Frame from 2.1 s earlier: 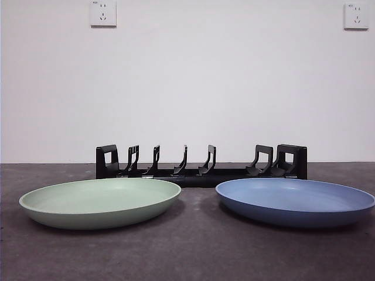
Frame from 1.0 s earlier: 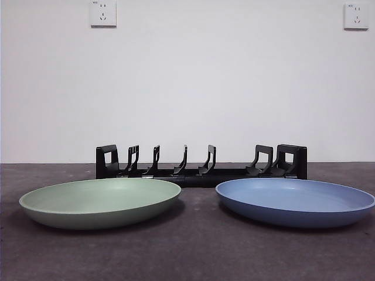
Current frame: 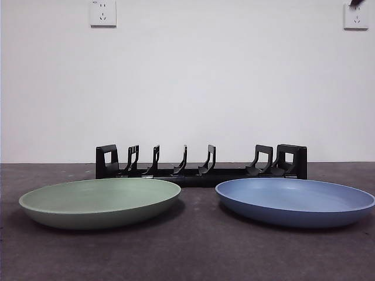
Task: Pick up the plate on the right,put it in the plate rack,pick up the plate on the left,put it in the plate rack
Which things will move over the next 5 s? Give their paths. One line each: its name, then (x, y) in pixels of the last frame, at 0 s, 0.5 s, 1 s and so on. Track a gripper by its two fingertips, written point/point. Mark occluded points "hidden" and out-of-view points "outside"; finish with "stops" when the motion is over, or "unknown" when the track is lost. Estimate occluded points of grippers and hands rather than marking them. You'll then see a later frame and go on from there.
blue plate: (295, 202) (295, 202) (295, 202) (295, 202) (281, 198) (276, 92) (262, 38) (252, 52) (214, 50) (192, 13) (151, 49)
left gripper: outside outside (122, 5)/(126, 0) (138, 11)/(142, 5) (160, 33)/(165, 9) (189, 57)/(198, 21) (194, 67)/(201, 18) (200, 58)/(203, 42) (196, 60)/(199, 46) outside (157, 13)/(158, 13)
right gripper: (351, 8)/(374, 15) (334, 117)/(374, 126) (332, 177)/(374, 186) (340, 198)/(374, 203) (335, 194)/(346, 197) (339, 95)/(346, 102) (326, 58)/(322, 69) (323, 57)/(324, 72) (300, 36)/(313, 66) outside outside

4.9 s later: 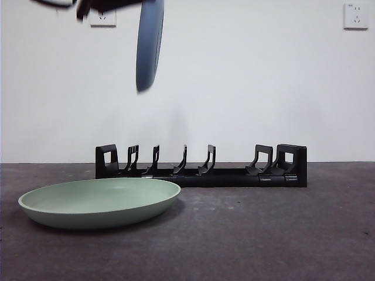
blue plate: (151, 36) (153, 97) (148, 126) (149, 132) stops
green plate: (100, 203) (100, 203) (100, 203) (100, 203) (100, 203) (100, 203) (100, 203) (100, 203) (102, 194) (128, 128) (191, 26)
left gripper: (156, 0)/(157, 0) (160, 65)/(160, 62) (157, 101)/(158, 98) (150, 104)/(160, 97) outside outside outside outside outside outside (157, 44)/(170, 13)
right gripper: outside outside outside outside (267, 0)/(295, 20) (192, 103)/(226, 128) (156, 163)/(196, 184) (156, 187)/(182, 198) (167, 189)/(179, 195) (195, 122)/(201, 126) (259, 31)/(260, 41)

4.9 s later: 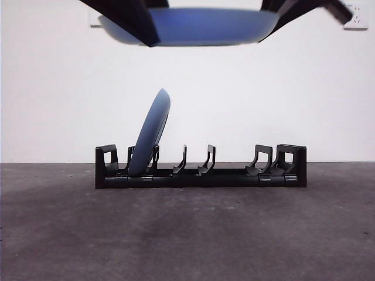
green plate: (189, 26) (199, 25) (202, 25) (233, 10) (226, 21) (212, 69) (212, 94) (206, 119) (205, 128) (205, 134) (205, 135)
left gripper: (155, 44)/(169, 12) (167, 42)/(170, 20) (171, 34)/(173, 20) outside outside (226, 62)/(226, 58) (228, 76)/(229, 73) (223, 103)/(224, 100) (222, 114)/(224, 110) (222, 122)/(224, 118) (216, 129)/(222, 126)
right gripper: (257, 32)/(258, 42) (267, 28)/(268, 38) (269, 30)/(269, 41) outside outside outside outside outside outside outside outside

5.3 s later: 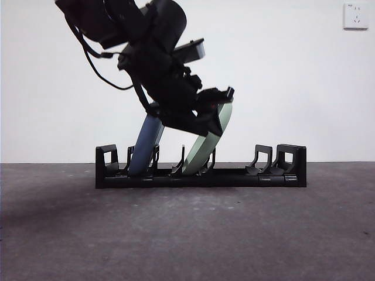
left gripper: (206, 136)/(221, 135) (198, 74)/(214, 68) (180, 18)/(197, 6) outside outside outside outside outside outside outside outside

